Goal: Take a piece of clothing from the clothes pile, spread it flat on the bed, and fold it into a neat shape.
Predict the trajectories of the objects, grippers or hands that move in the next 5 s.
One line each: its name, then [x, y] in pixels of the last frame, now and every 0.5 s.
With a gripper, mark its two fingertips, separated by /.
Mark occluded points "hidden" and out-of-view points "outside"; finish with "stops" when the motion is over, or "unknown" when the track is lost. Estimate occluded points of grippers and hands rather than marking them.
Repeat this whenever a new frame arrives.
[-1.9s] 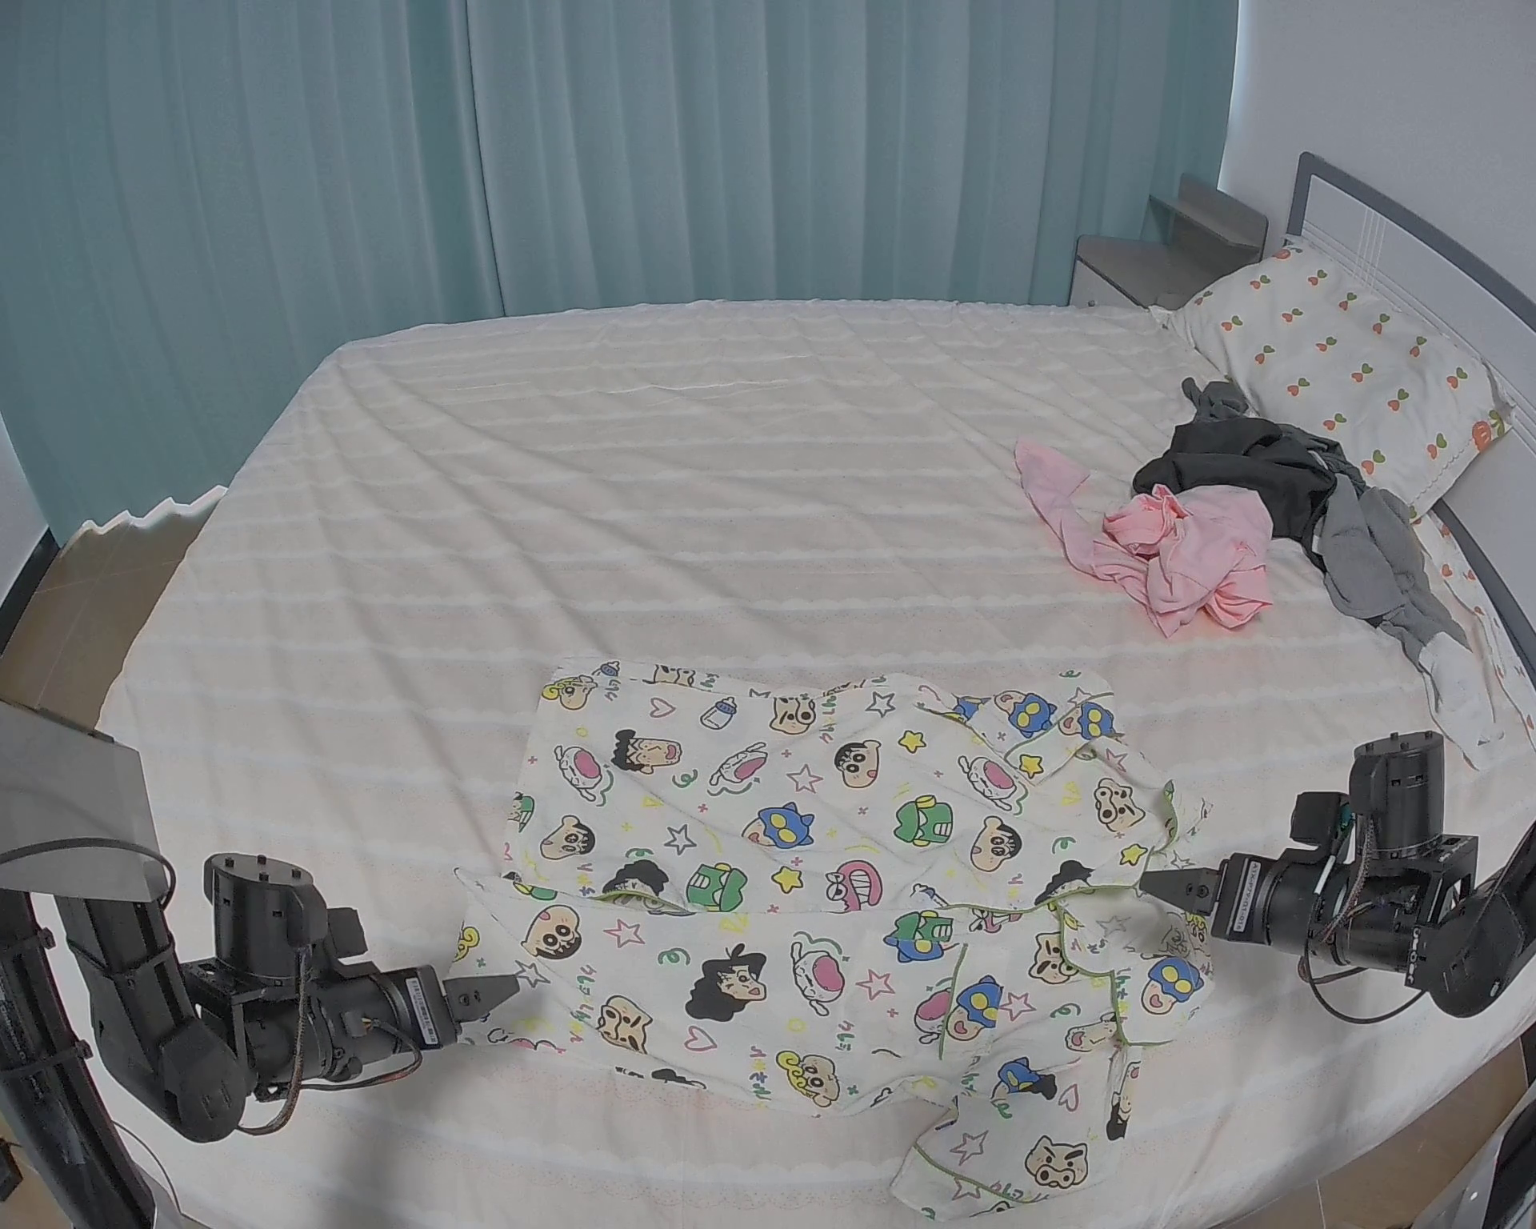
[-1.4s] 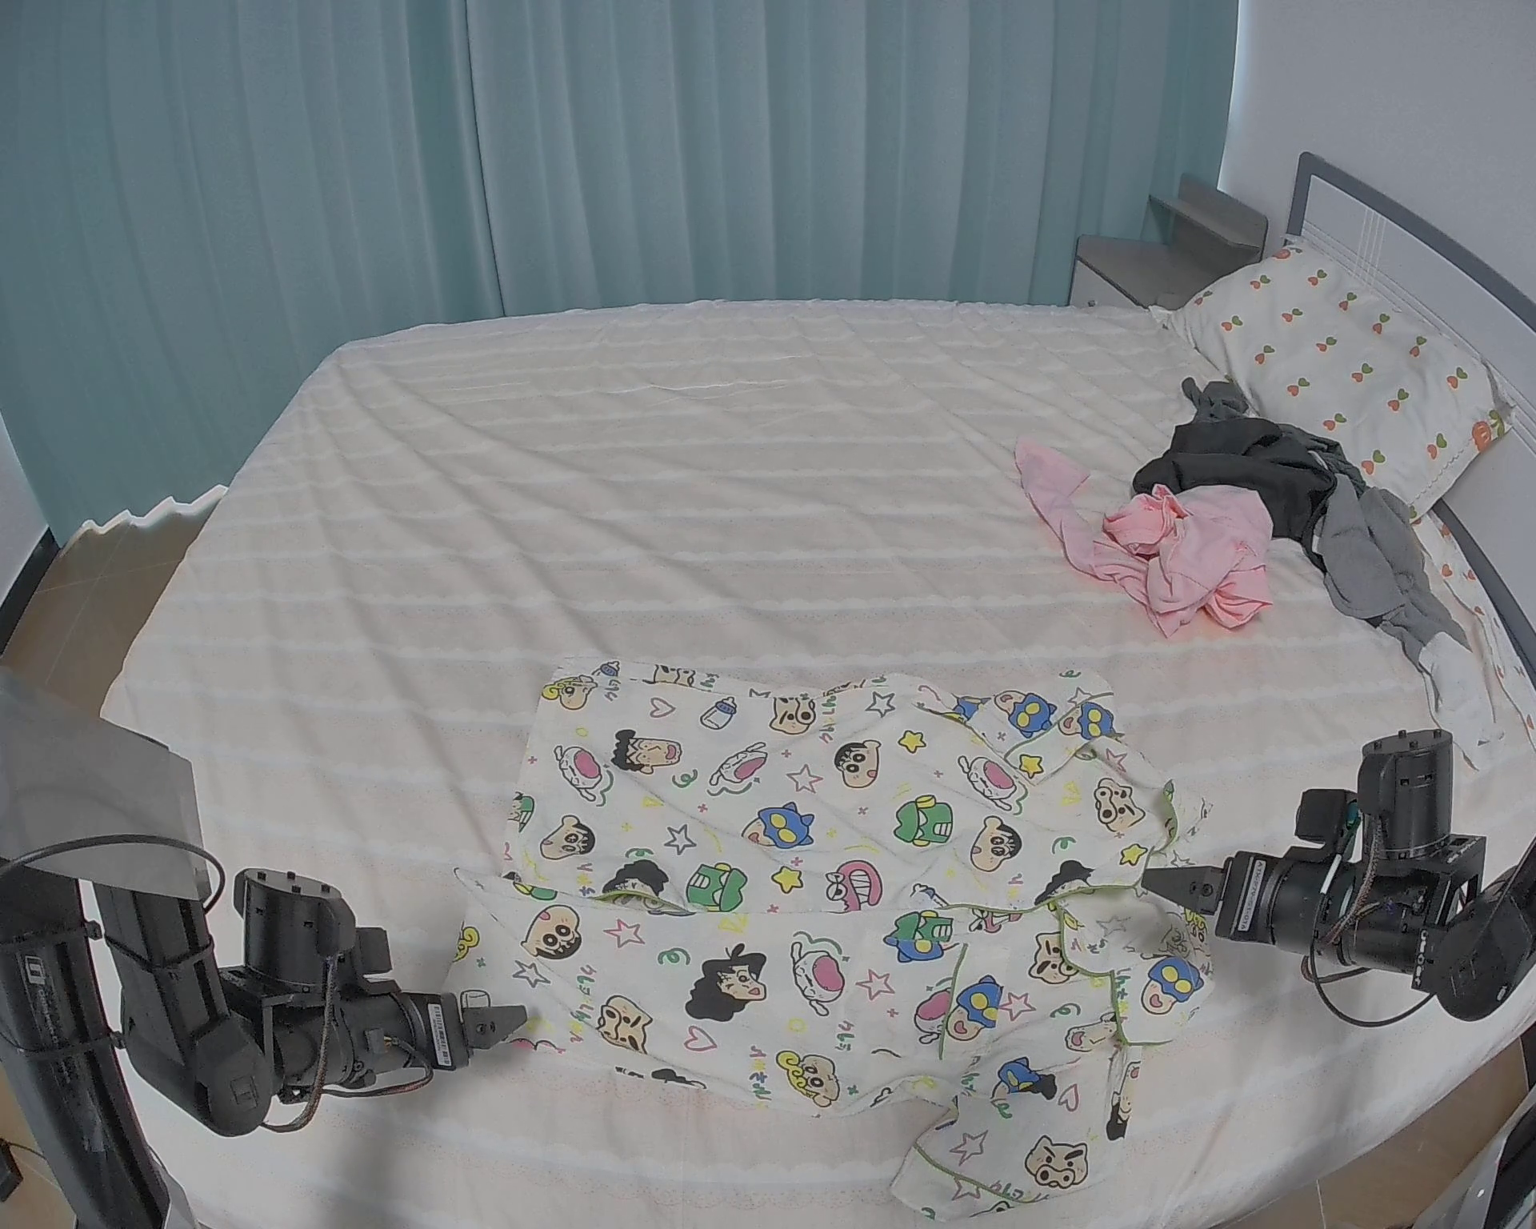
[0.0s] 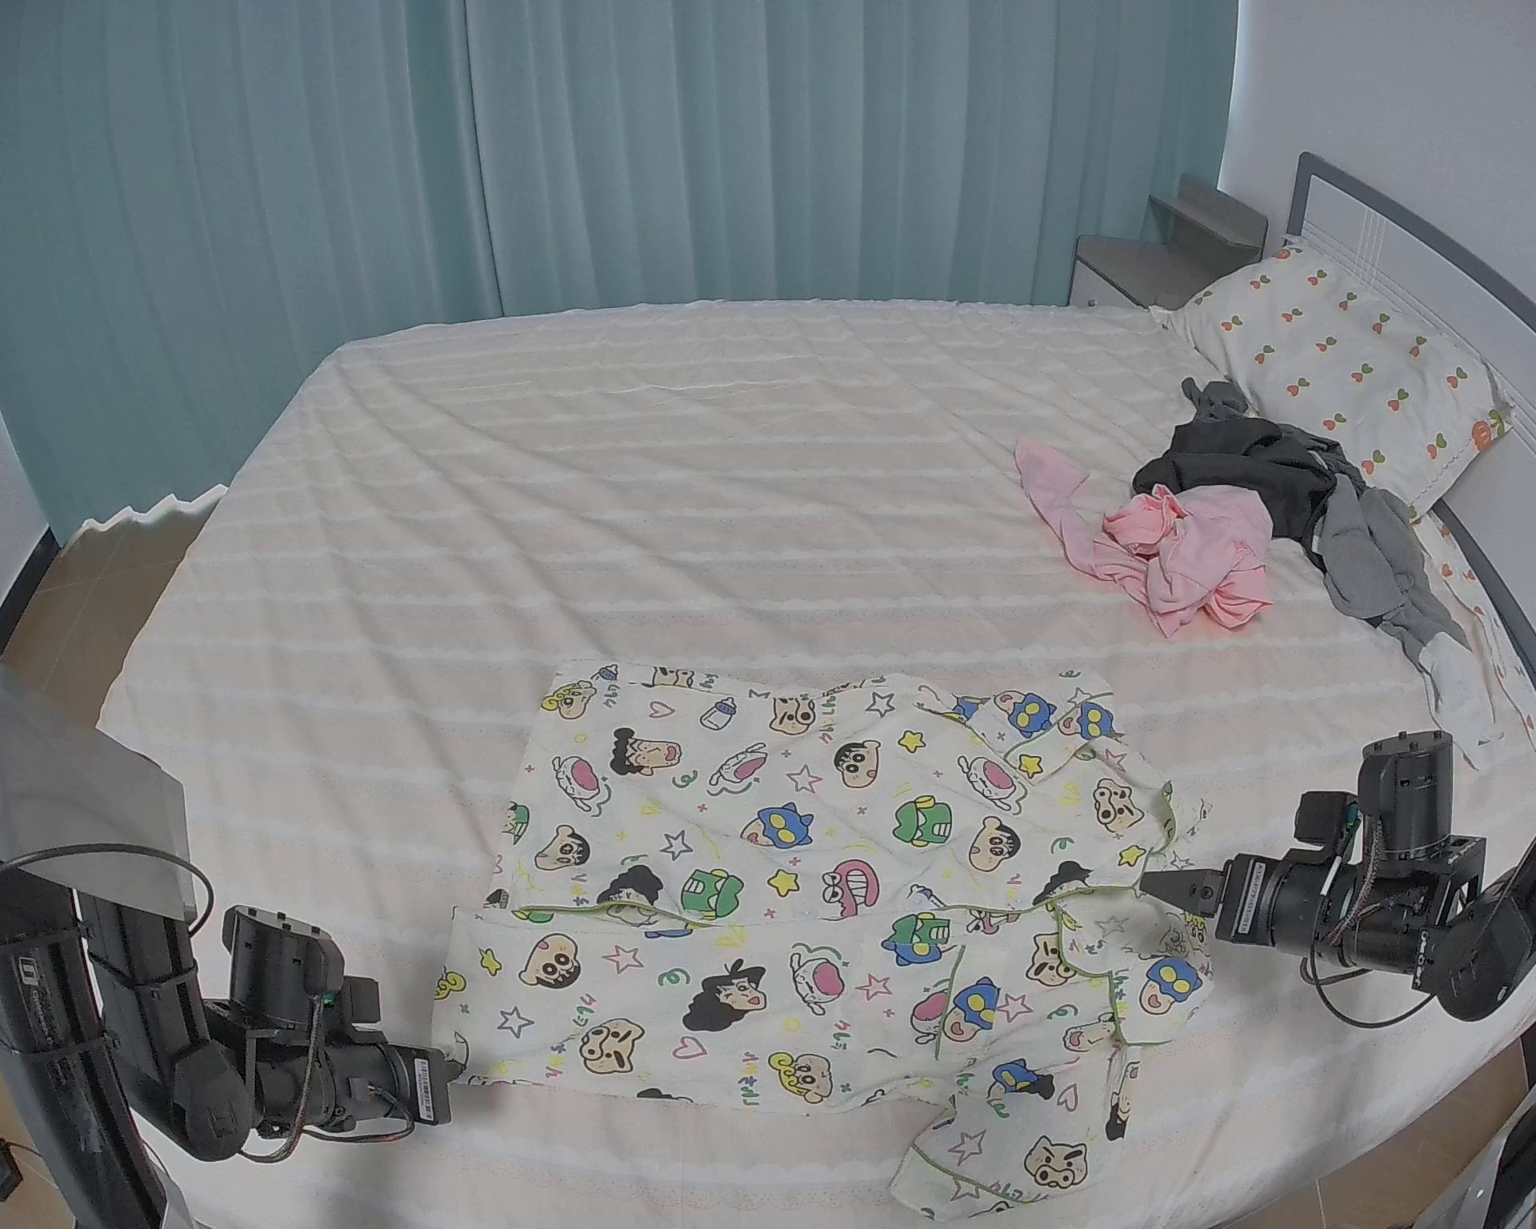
white cartoon-print pajama shirt: [842, 903] [834, 912] [826, 922] [818, 931] [820, 928] stops
robot's left gripper: [446, 1068]/[451, 1069] [416, 1123]/[421, 1124] [379, 1148]/[428, 1164] [371, 1098]/[457, 1093] [372, 1009]/[411, 930] [369, 991]/[404, 910] [371, 989]/[407, 909] [371, 984]/[410, 903] [393, 795]/[453, 706] [470, 735]/[545, 667] [503, 756]/[584, 702]
robot's right gripper: [1145, 881]/[1228, 894] [1145, 884]/[1228, 898] [1145, 887]/[1228, 900] [1092, 787]/[1168, 828] [976, 751]/[1059, 804] [956, 739]/[1040, 790] [971, 551]/[1044, 608] [1000, 564]/[1070, 619] [1047, 629]/[1117, 684] [1111, 710]/[1180, 760] [1138, 706]/[1198, 764]

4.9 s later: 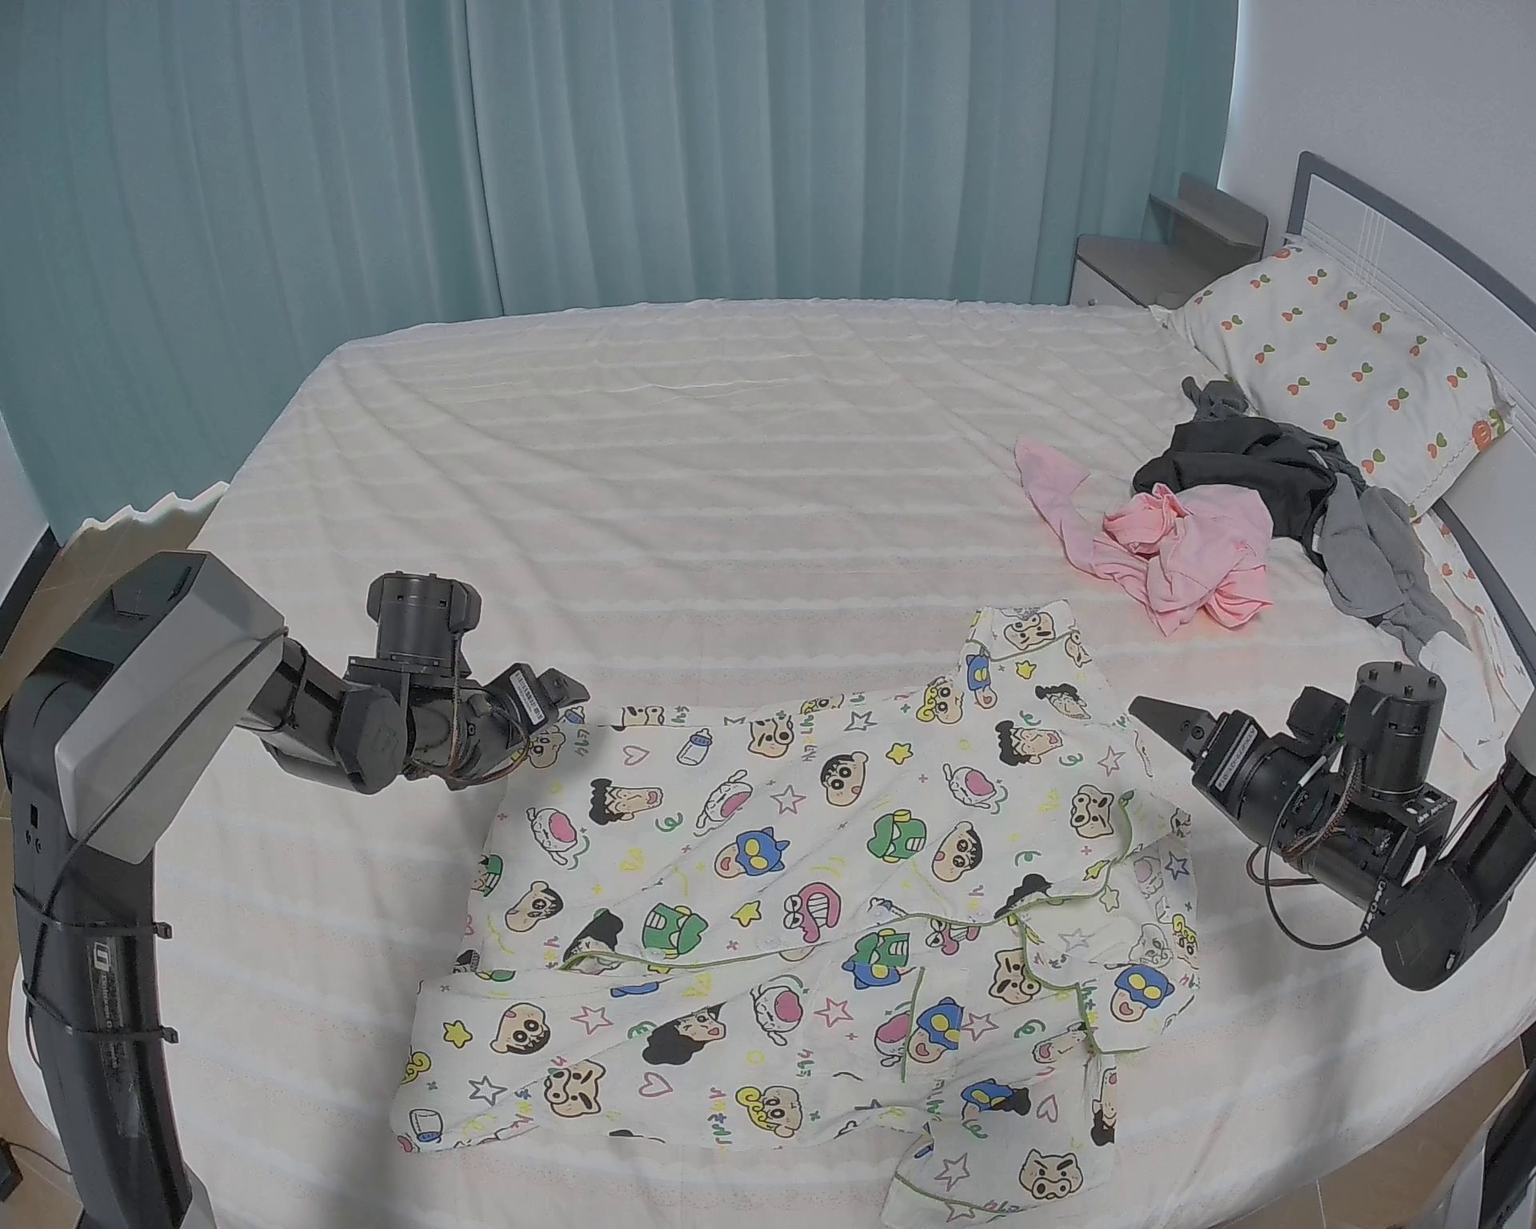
robot's left gripper: [503, 755]/[583, 699] [509, 753]/[591, 702] [539, 738]/[557, 726] [515, 701]/[519, 699] [492, 660]/[495, 658] [478, 663]/[481, 660] [448, 761]/[451, 757] [437, 786]/[440, 782] [437, 796]/[440, 791] stops
robot's right gripper: [1136, 707]/[1196, 765] [1145, 697]/[1203, 756] [1146, 701]/[1204, 760] [1143, 712]/[1202, 770] [1142, 715]/[1200, 772] [1146, 739]/[1208, 793] [1147, 817]/[1212, 855] [1109, 806]/[1162, 860] [1119, 795]/[1125, 803] [1129, 766]/[1131, 769] [1151, 762]/[1153, 764]

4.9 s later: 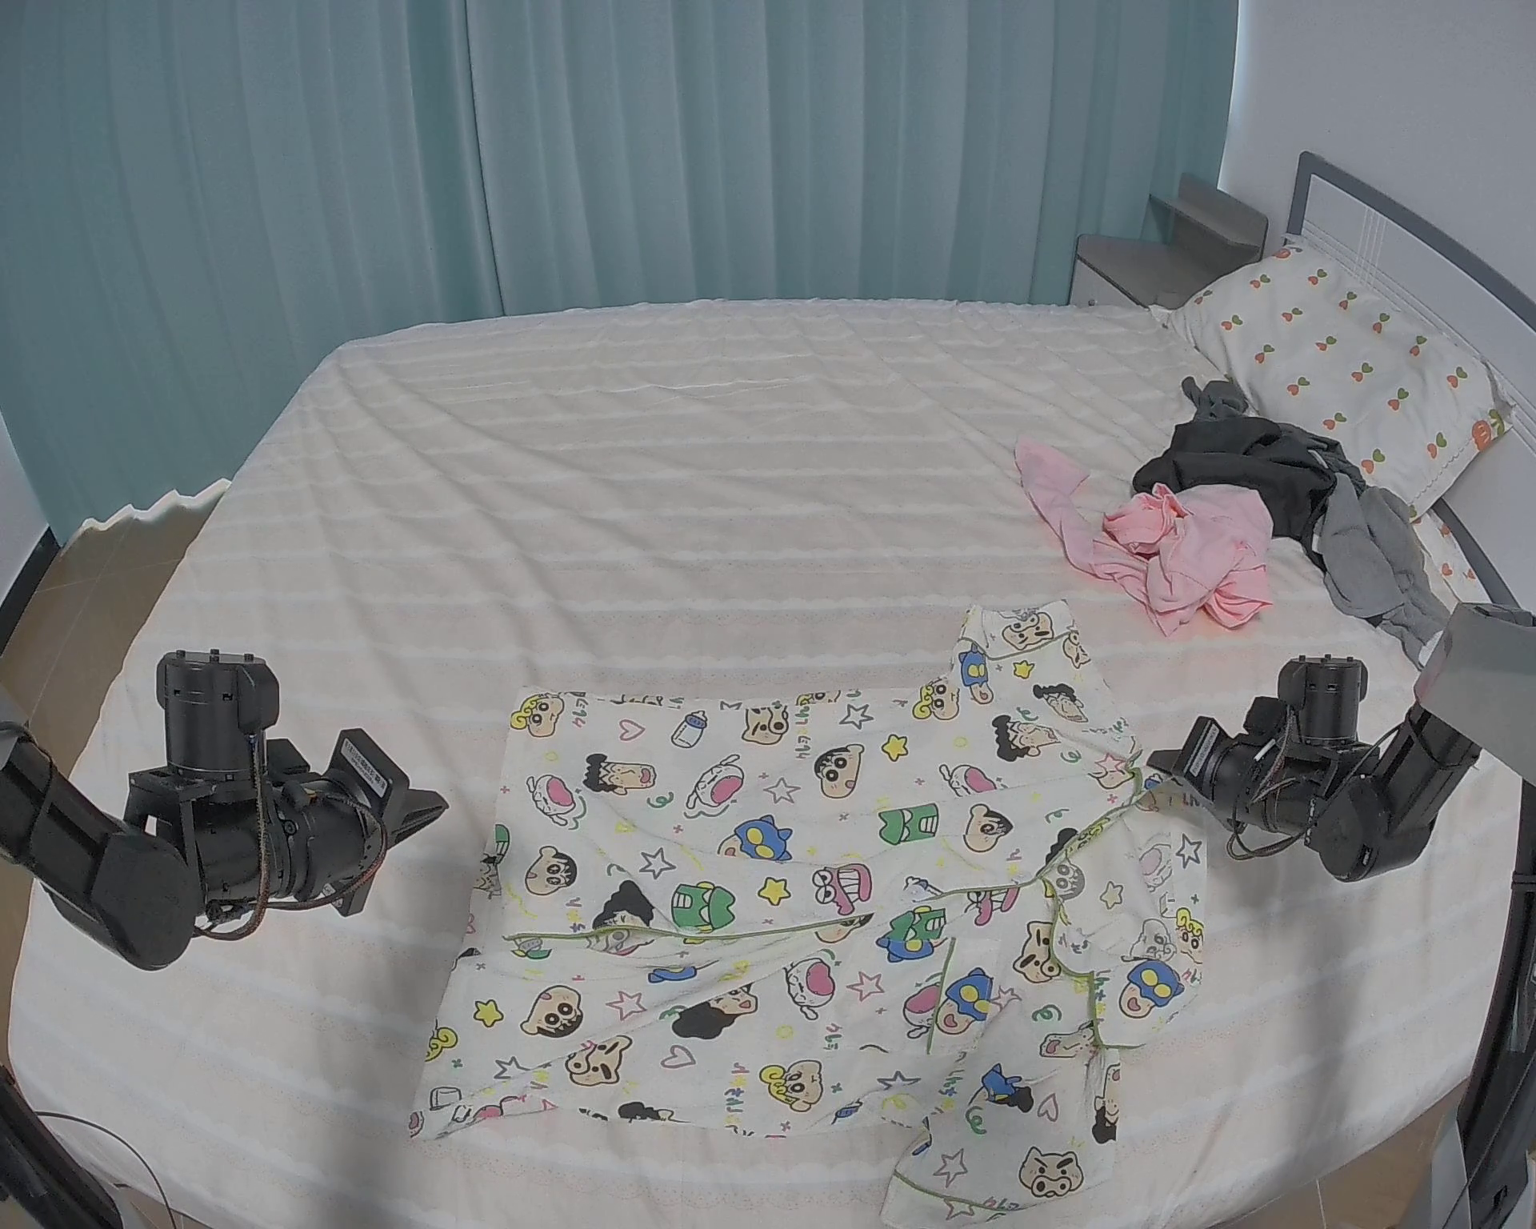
white cartoon-print pajama shirt: [835, 907] [835, 888] [835, 869] [830, 811] [827, 775] stops
robot's left gripper: [440, 807]/[442, 802] [451, 819]/[453, 815] [476, 854]/[478, 849] [481, 880]/[484, 875] [481, 880]/[483, 875] [484, 877]/[487, 873] [478, 934]/[482, 932] [480, 957]/[483, 954] [487, 922]/[490, 918] [495, 976]/[556, 888] [483, 958]/[541, 869]
robot's right gripper: [1152, 760]/[1155, 762] [1122, 749]/[1173, 791] [1140, 823]/[1197, 860] [1091, 929]/[1159, 943] [1038, 933]/[1110, 946] [1019, 926]/[1051, 931] [1082, 943]/[1085, 943] [1112, 953]/[1115, 953] [1086, 946]/[1127, 945] [1060, 967]/[1131, 959] [1060, 969]/[1131, 961]

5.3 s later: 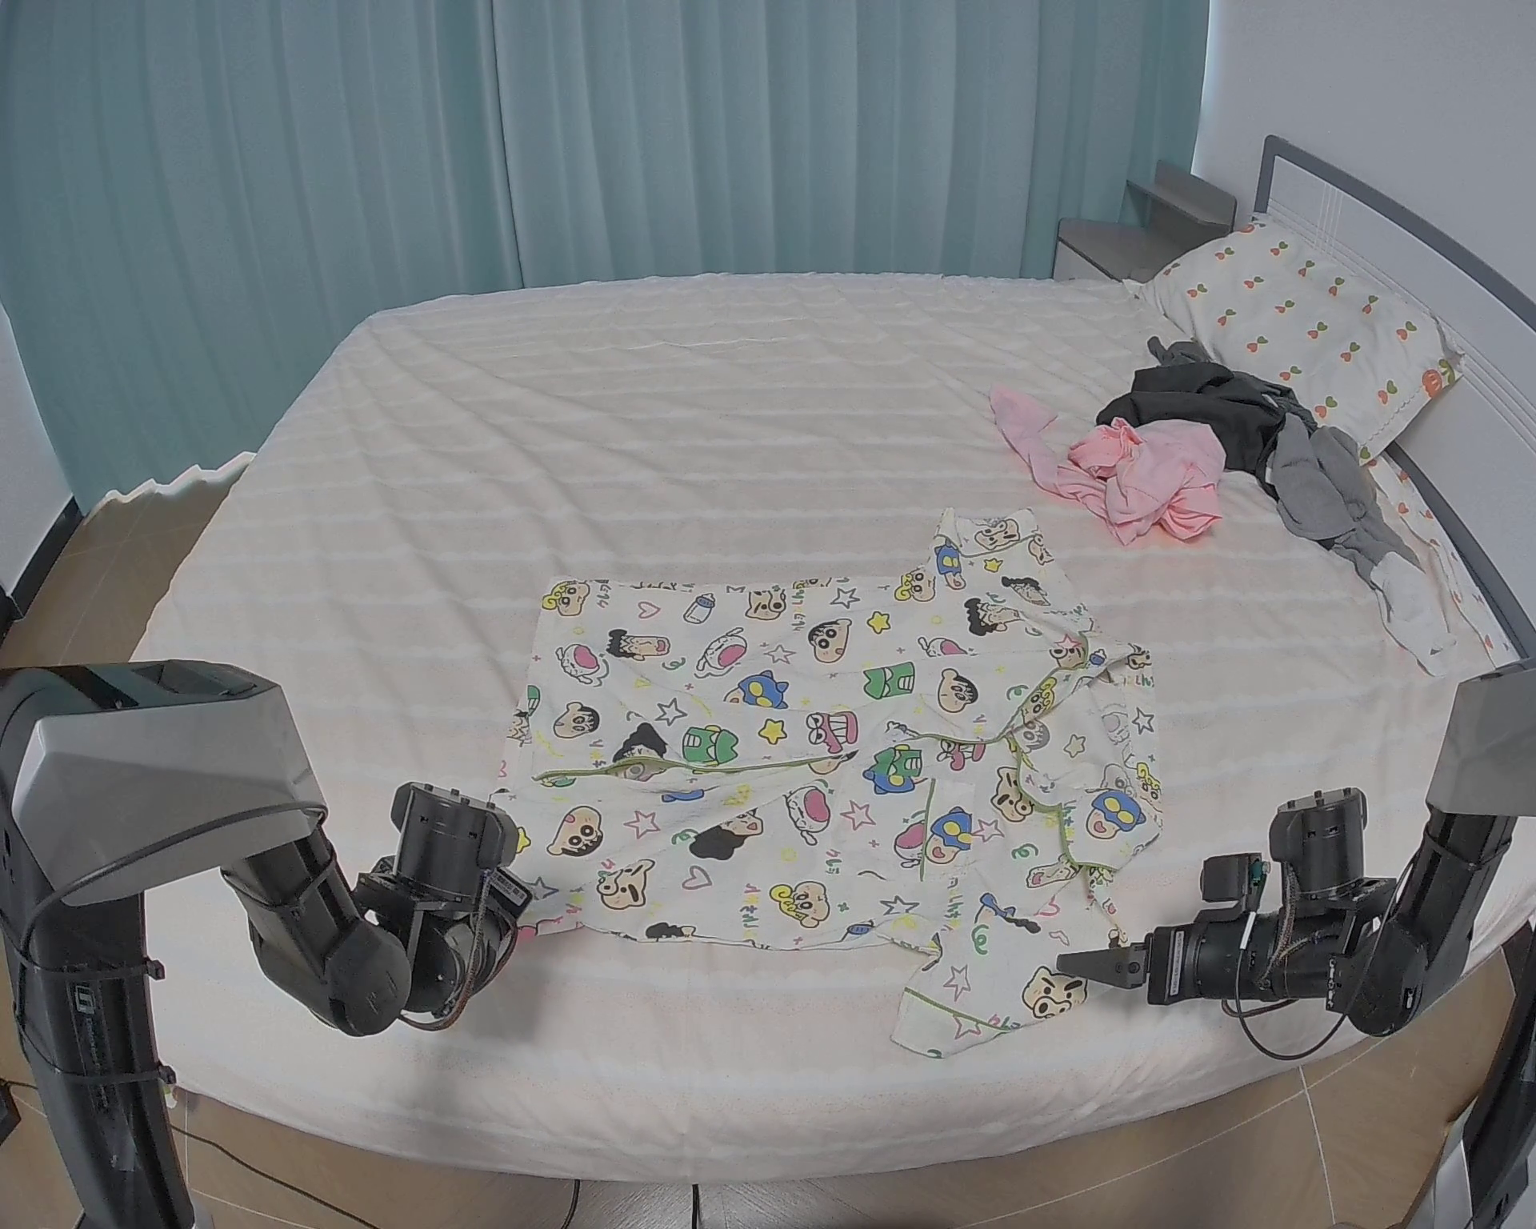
robot's left gripper: [484, 921]/[499, 900] [465, 935]/[468, 932] [470, 907]/[473, 903] [469, 914]/[473, 911] [470, 918]/[474, 914] [473, 923]/[477, 919] stops
robot's right gripper: [1061, 961]/[1132, 951] [1056, 985]/[1125, 972] [1007, 1007]/[1092, 1002] [1026, 977]/[1037, 977] [1034, 940]/[1038, 940] [1033, 858]/[1037, 860] [991, 797]/[1011, 809] [970, 826]/[1056, 875] [949, 926]/[1042, 949] [945, 950]/[1052, 958] [1004, 943]/[1010, 944]

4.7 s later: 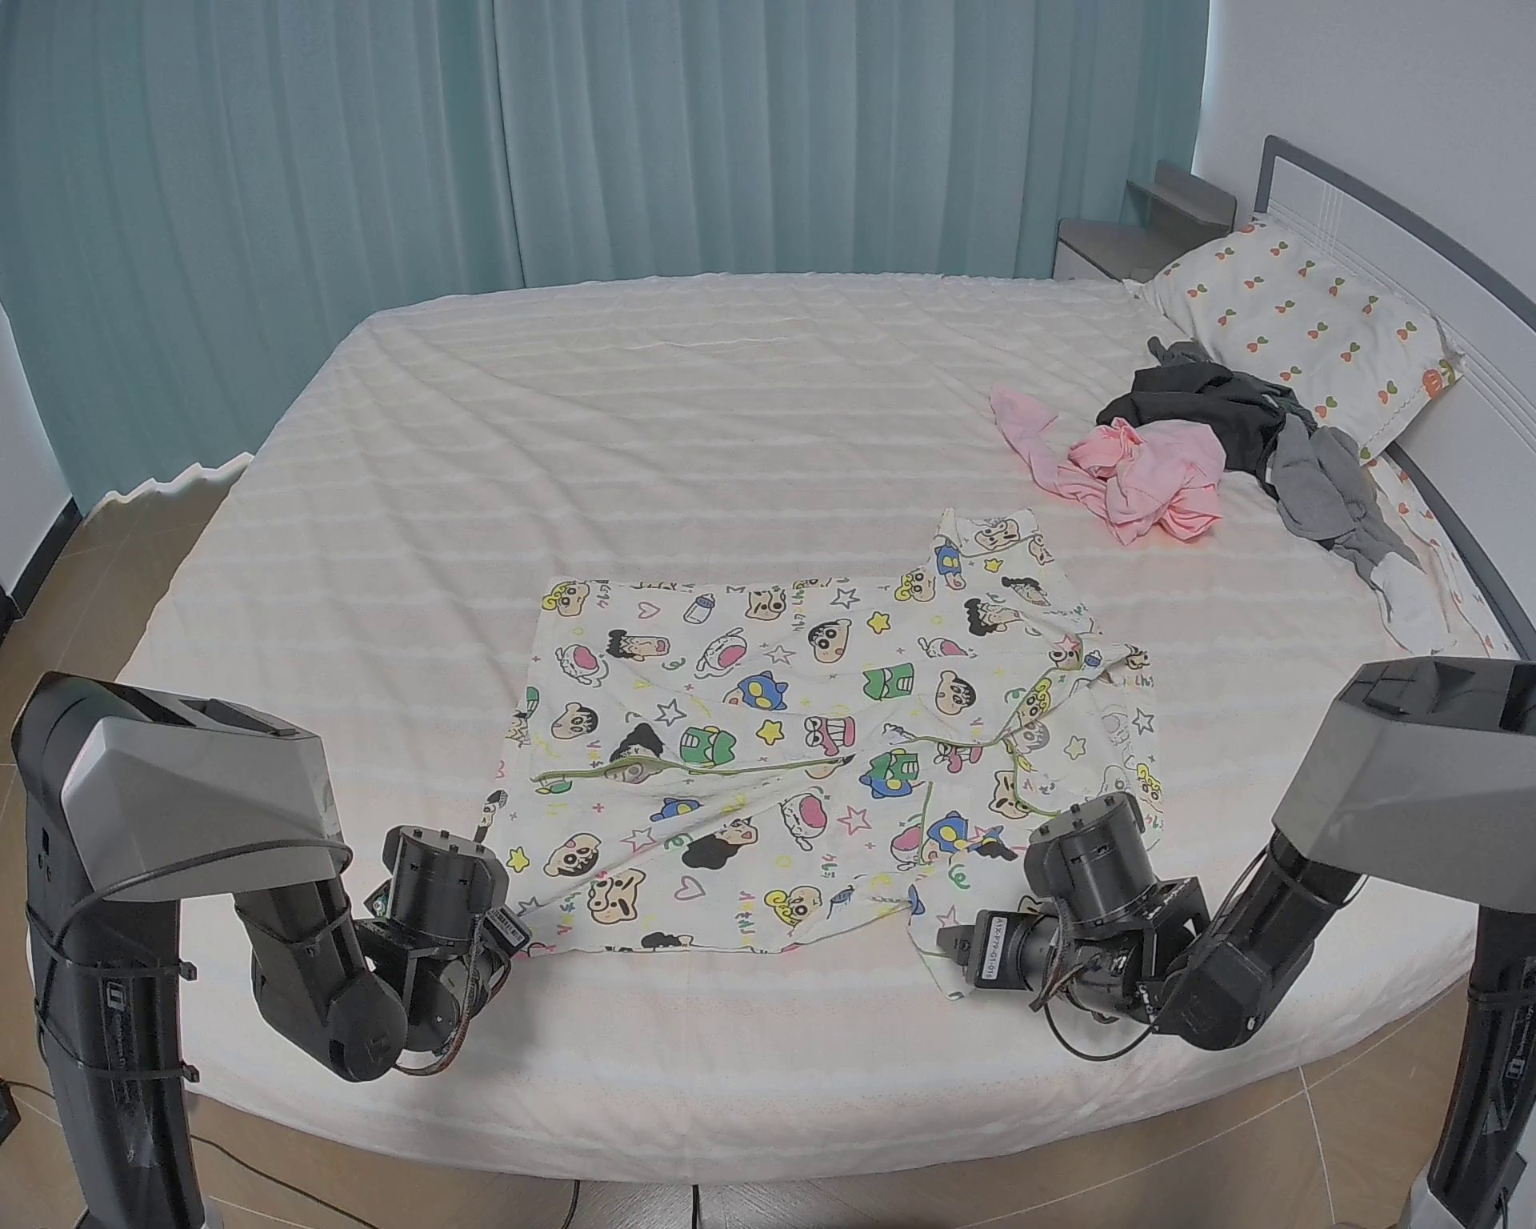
white cartoon-print pajama shirt: [826, 761] [829, 770] [832, 780] [835, 787] [832, 787] [826, 786] [819, 785] [805, 787] stops
robot's left gripper: [478, 932]/[482, 929] [478, 933]/[482, 929] [472, 932]/[475, 929] [465, 931]/[468, 928] [453, 920]/[456, 916] [428, 906]/[431, 903] [416, 908]/[419, 904] [384, 893]/[387, 890] [374, 890]/[378, 887] [385, 896]/[389, 893] [389, 898]/[392, 895]
robot's right gripper: [946, 934]/[1036, 941] [1011, 949]/[1016, 949] [1035, 1007]/[1041, 1006] [983, 1018]/[1092, 1011] [1028, 993]/[1135, 992] [1010, 1040]/[1106, 1035] [1076, 938]/[1155, 966] [1092, 906]/[1165, 943] [1001, 1011]/[1088, 1023] [951, 1083]/[1049, 1055] [895, 1073]/[1000, 1033]

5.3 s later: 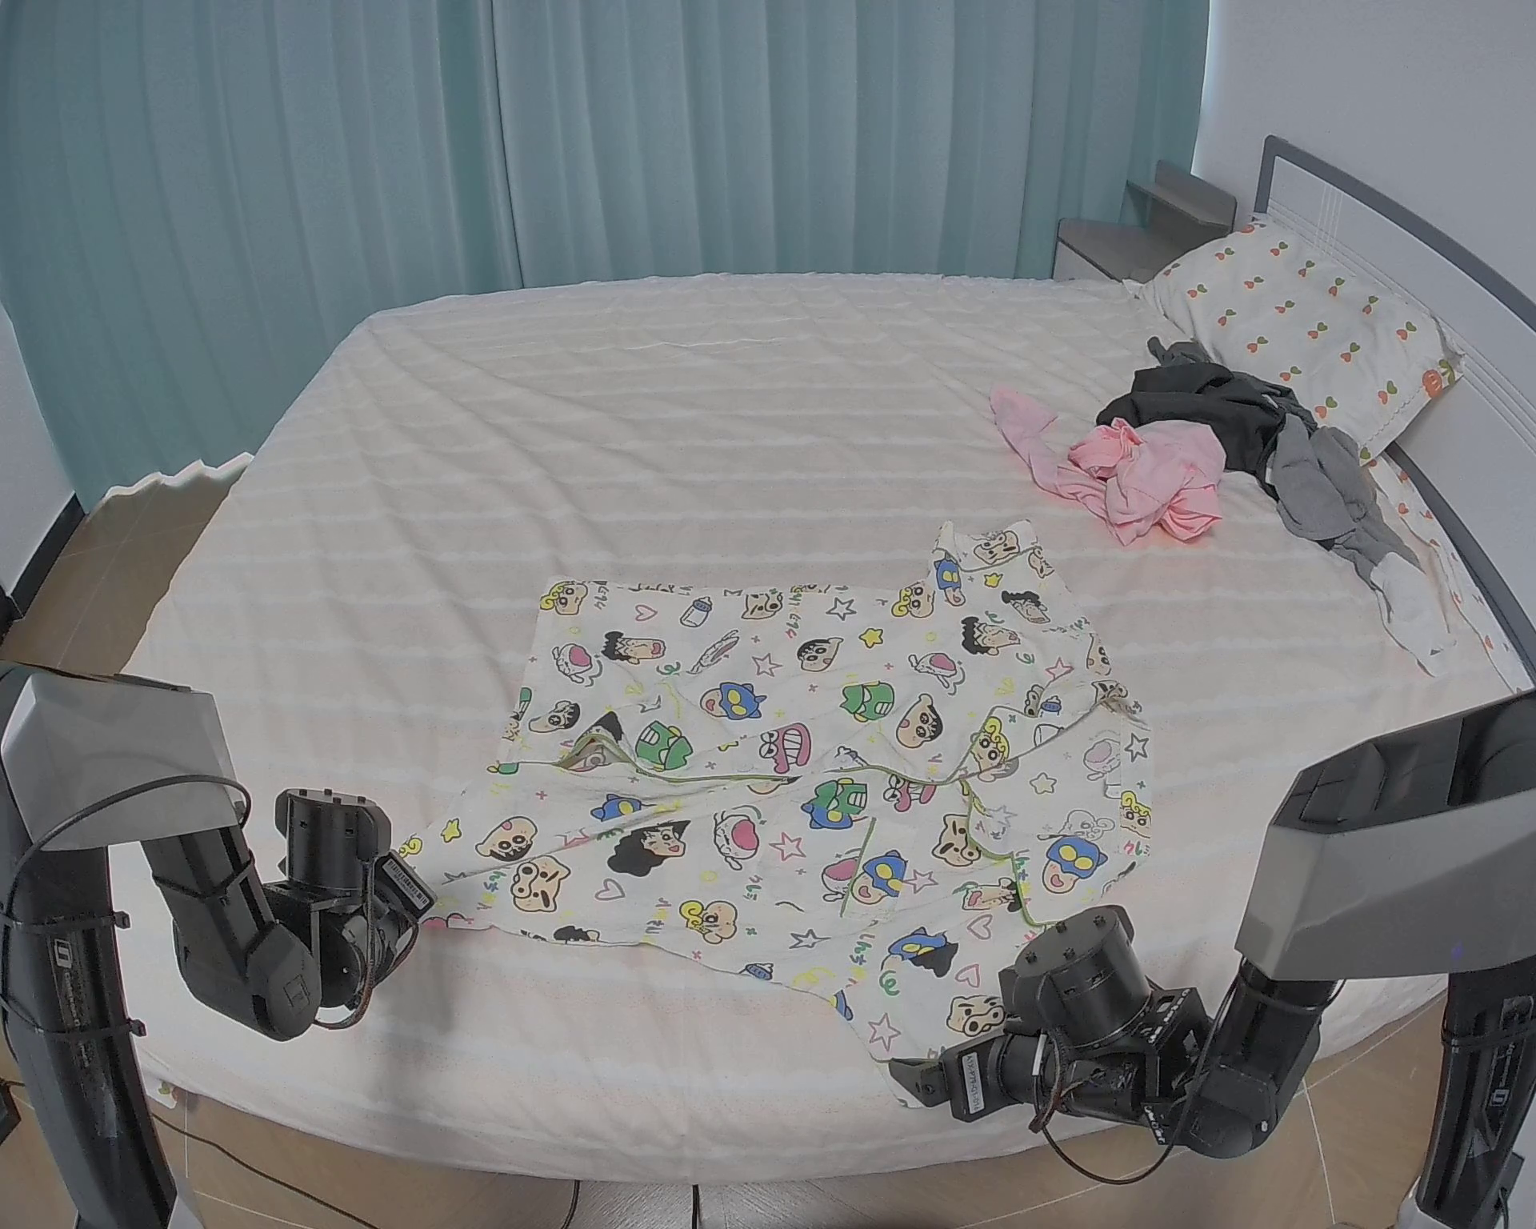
white cartoon-print pajama shirt: [799, 787] [806, 816] [813, 845] [817, 866] [818, 869] [816, 838] [816, 812] [816, 786] stops
robot's left gripper: [389, 899]/[392, 896] [384, 926]/[388, 925] [398, 1018]/[403, 1018] [433, 1045]/[438, 1044] [444, 1056]/[449, 1055] [461, 933]/[466, 931] [446, 772]/[450, 769] [469, 744]/[472, 741] [431, 750]/[508, 688] [380, 796]/[455, 724] [397, 936]/[460, 853]
robot's right gripper: [897, 1061]/[1005, 1021] [956, 1072]/[961, 1070] [1001, 1131]/[1006, 1128] [1035, 1158]/[1040, 1156] [1050, 1156]/[1054, 1154] [1096, 1022]/[1100, 1021] [1089, 835]/[1093, 835] [1048, 847]/[1052, 847] [1015, 805]/[1089, 822] [1060, 813]/[1121, 835] [1054, 830]/[1111, 861]

